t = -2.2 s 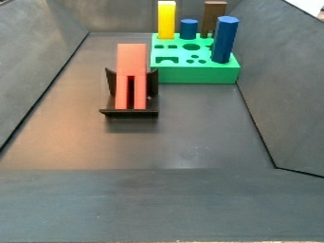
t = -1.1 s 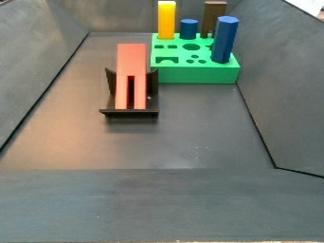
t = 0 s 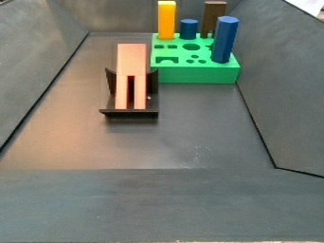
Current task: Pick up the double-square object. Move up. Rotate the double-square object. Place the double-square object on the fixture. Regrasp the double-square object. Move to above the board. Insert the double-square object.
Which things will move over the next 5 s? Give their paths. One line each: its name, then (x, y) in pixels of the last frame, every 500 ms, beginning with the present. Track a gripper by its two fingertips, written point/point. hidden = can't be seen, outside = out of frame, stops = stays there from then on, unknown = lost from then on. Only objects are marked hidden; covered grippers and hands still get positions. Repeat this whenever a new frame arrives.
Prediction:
red double-square object: (131, 75) (131, 75) (131, 75) (132, 74) (121, 50) (119, 33) (119, 18) (120, 3) hidden hidden hidden
gripper: outside (107, 5)/(150, 2) (112, 40)/(151, 37) (121, 60)/(143, 58) (113, 37)/(131, 36) (99, 1)/(119, 1) outside outside outside outside outside

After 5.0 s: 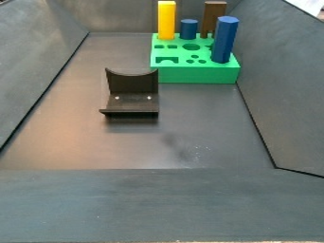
red double-square object: hidden (165, 2) (166, 12) (167, 20) (168, 20) (169, 19) (170, 18) (169, 19) (169, 19) (169, 19) (166, 23)
gripper: outside outside outside (159, 3)/(173, 3) (161, 3)/(175, 3) outside outside (161, 1)/(175, 2) (162, 1)/(176, 1) (161, 2)/(175, 2) (158, 9)/(172, 9)

